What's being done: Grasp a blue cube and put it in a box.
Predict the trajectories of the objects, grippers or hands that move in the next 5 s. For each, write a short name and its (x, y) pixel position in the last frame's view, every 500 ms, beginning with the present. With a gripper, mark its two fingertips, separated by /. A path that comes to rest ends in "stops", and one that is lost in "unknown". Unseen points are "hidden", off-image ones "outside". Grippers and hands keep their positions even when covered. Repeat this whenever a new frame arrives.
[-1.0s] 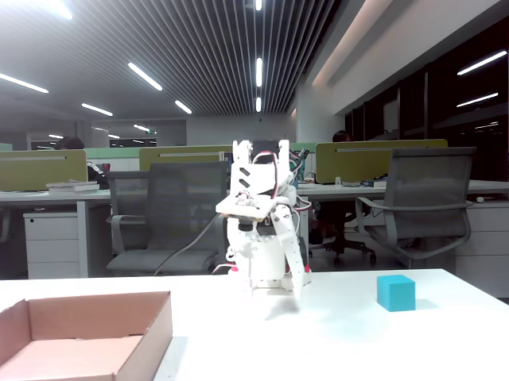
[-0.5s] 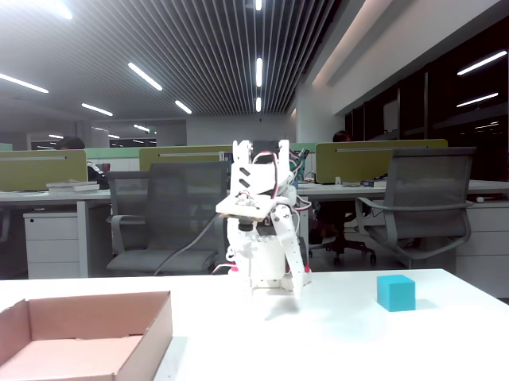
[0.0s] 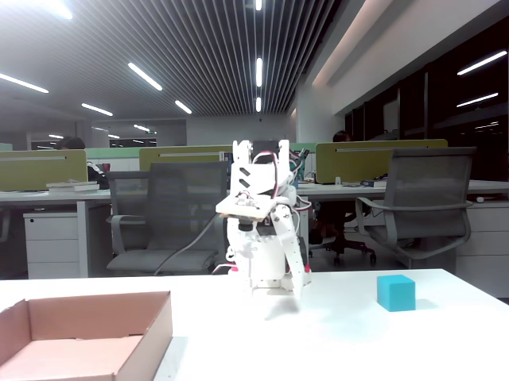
white robot gripper: (251, 298)/(298, 299) (251, 298)/(298, 299) (262, 271)/(312, 269) (288, 221)/(338, 218) (318, 219)/(364, 214) (341, 237)/(387, 232) (354, 264)/(403, 257) (367, 284)/(415, 277) (373, 292)/(414, 286) (376, 291)/(410, 286) (375, 289)/(409, 285)

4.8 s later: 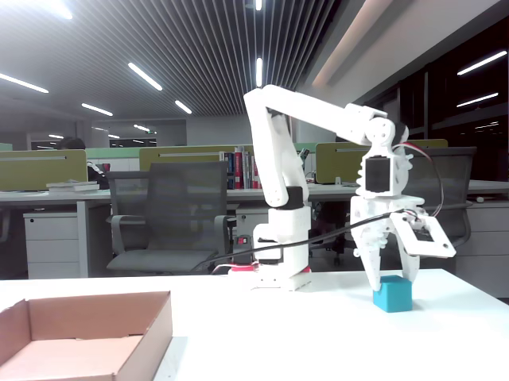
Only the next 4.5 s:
blue cube: (393, 293) (391, 290) (332, 263) (274, 237) (215, 210) (144, 214) (105, 242) (84, 299) (74, 335) (70, 350)
white robot gripper: (377, 291)/(408, 286) (373, 287)/(410, 283) (316, 259)/(350, 258) (260, 231)/(290, 232) (203, 202)/(231, 206) (140, 205)/(152, 210) (104, 233)/(108, 240) (85, 289)/(86, 300) (76, 326)/(76, 341) (71, 341)/(71, 358)

